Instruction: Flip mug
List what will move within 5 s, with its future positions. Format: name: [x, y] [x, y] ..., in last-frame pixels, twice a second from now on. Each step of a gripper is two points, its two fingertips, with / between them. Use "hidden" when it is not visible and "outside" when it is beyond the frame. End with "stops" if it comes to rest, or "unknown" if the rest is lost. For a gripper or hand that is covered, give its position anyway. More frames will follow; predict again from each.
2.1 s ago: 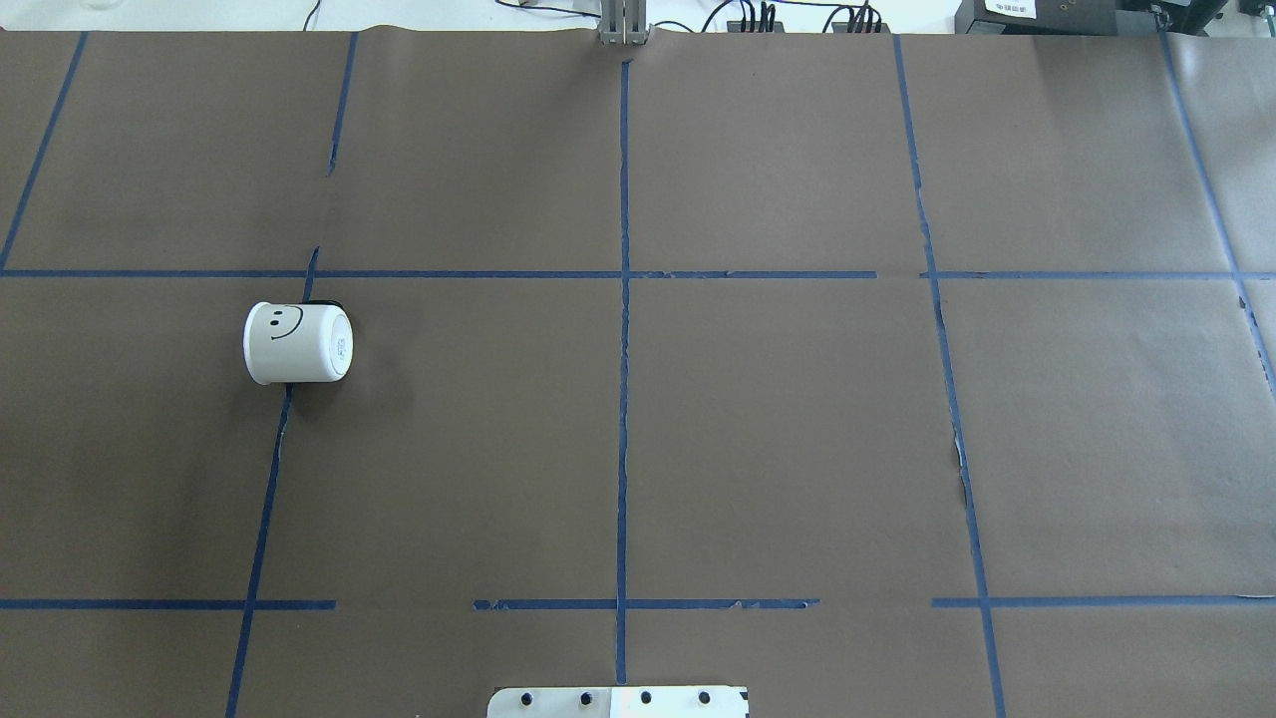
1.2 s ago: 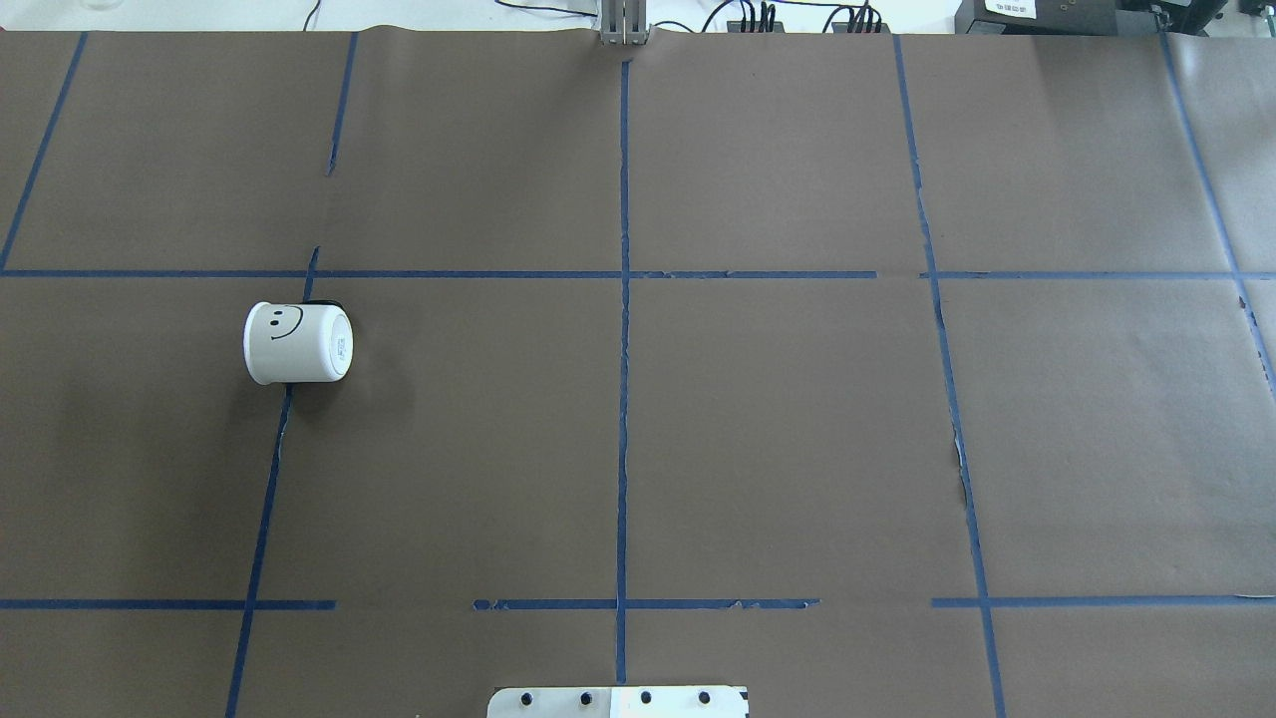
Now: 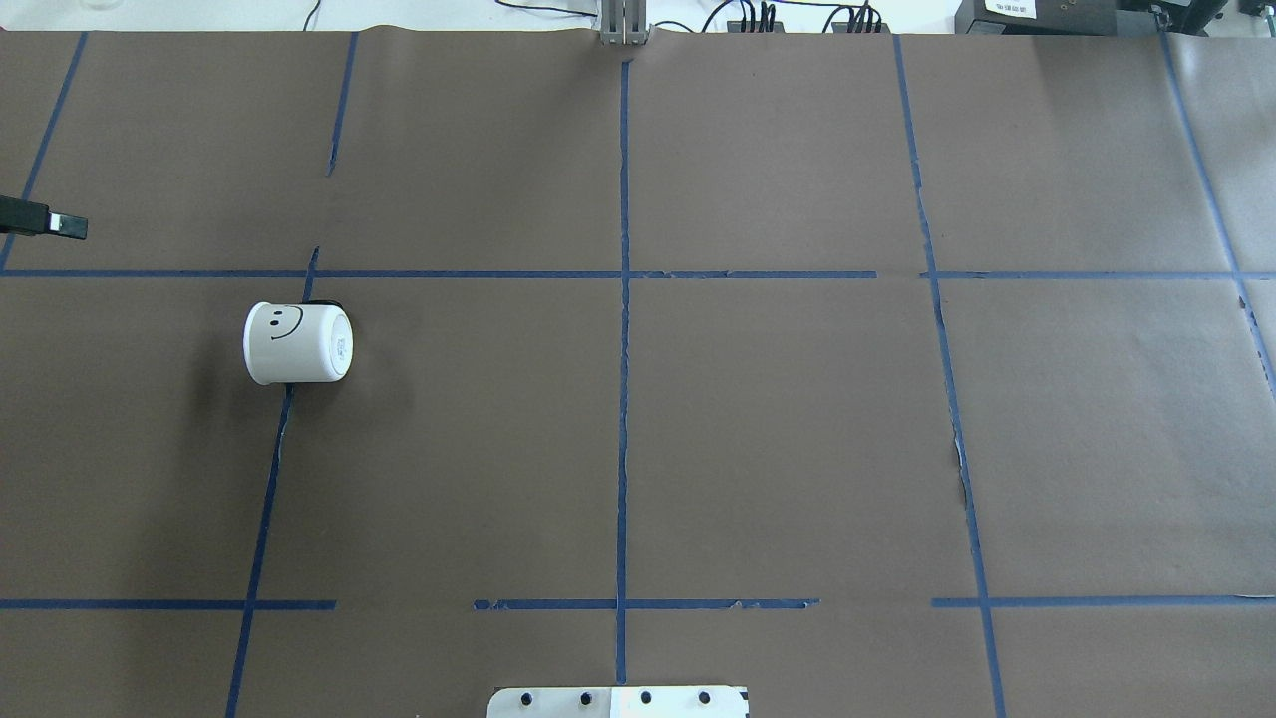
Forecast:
white smiley mug: [299, 343] [299, 343] [299, 343] [299, 343] [299, 343] [303, 343] [307, 343] [329, 325] [375, 283] [421, 240] [480, 252]
black robot gripper: [86, 227]/[46, 231] [115, 239]/[75, 258] [158, 253]/[126, 284] [187, 273]/[167, 311] [204, 279]/[191, 318] [245, 292]/[234, 323] [290, 305]/[279, 327] [339, 294]/[328, 310] [395, 248]/[380, 264] [451, 203]/[433, 219] [515, 221]/[496, 233]

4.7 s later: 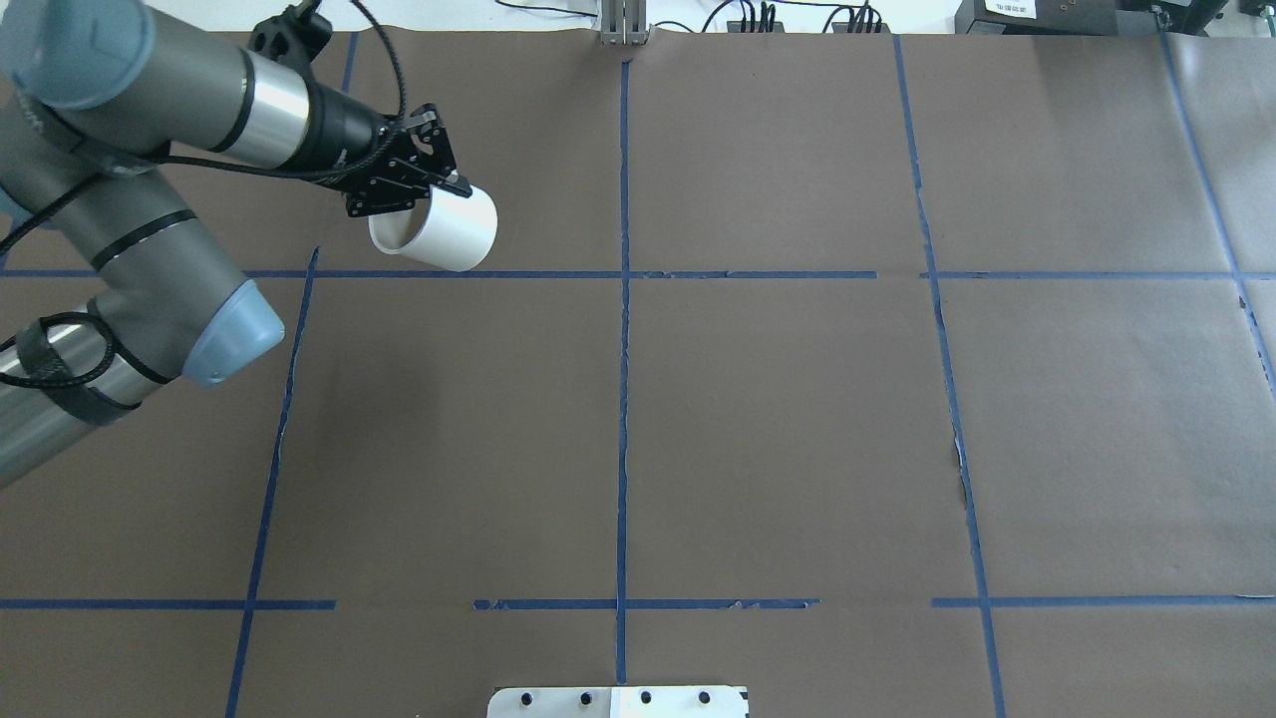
white smiley mug: [435, 227] [500, 262] [566, 297] [615, 326] [620, 338] [624, 349] stops
black robot gripper: [469, 189]/[449, 205] [536, 235]/[517, 245] [602, 281]/[585, 286] [653, 318]/[637, 318] [659, 329]/[641, 329] [665, 340]/[646, 340] [665, 289]/[631, 288] [550, 222]/[514, 215] [365, 185]/[338, 173] [165, 198]/[142, 187] [66, 219]/[44, 209]

